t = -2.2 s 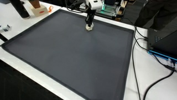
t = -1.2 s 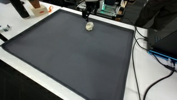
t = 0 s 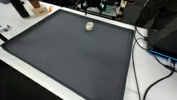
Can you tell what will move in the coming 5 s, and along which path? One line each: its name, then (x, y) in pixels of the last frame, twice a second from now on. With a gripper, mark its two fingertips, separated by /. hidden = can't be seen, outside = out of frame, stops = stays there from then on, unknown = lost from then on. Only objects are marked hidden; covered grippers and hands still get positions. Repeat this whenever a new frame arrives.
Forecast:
gripper: (86, 15)/(99, 16) (87, 15)/(99, 16) (90, 18)/(102, 20) (93, 24)/(104, 26) (93, 27)/(103, 27) (92, 28)/(101, 27) (89, 29)/(99, 28) (86, 29)/(97, 29) (82, 28)/(92, 32) (81, 25)/(89, 30) (82, 22)/(86, 27)

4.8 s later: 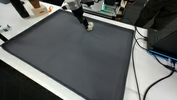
gripper: (82, 23)/(87, 29) (81, 20)/(84, 25) (80, 18)/(82, 22) (79, 16)/(80, 20) (79, 16)/(80, 19) (78, 16)/(80, 19) (76, 16)/(80, 19) (76, 16)/(84, 20) (80, 13)/(89, 17) (81, 10)/(92, 14) (82, 9)/(92, 13)

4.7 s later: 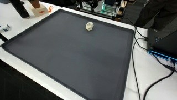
gripper: (82, 9)/(92, 13) (82, 9)/(92, 13) (81, 10)/(92, 13) (81, 16)/(92, 16) (82, 20)/(93, 19) (83, 23)/(93, 21) (84, 25)/(94, 23) (87, 26)/(92, 25) stops

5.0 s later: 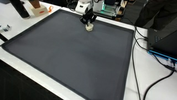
gripper: (88, 26)/(91, 26) (84, 27)/(93, 24) (84, 26)/(93, 24) (84, 23)/(95, 22) (88, 18)/(99, 20) (90, 16)/(101, 20) (90, 18)/(101, 22) (91, 21)/(102, 23) (93, 24)/(103, 24) (94, 26)/(104, 25) (95, 26)/(104, 25)

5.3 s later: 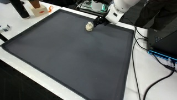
gripper: (94, 27)/(104, 25) (92, 27)/(101, 26) (87, 28)/(98, 28) (83, 27)/(94, 29) (79, 23)/(88, 27) (80, 19)/(85, 24) (82, 18)/(83, 23) (83, 19)/(80, 23) stops

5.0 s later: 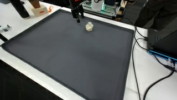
gripper: (83, 19)/(80, 23) (83, 18)/(81, 22) (82, 16)/(82, 20) (83, 11)/(86, 16) (83, 6)/(89, 11) (84, 5)/(90, 10) (84, 5)/(90, 10) (86, 13)/(92, 18) (88, 19)/(93, 25) (88, 22)/(93, 27) (89, 24)/(92, 27)

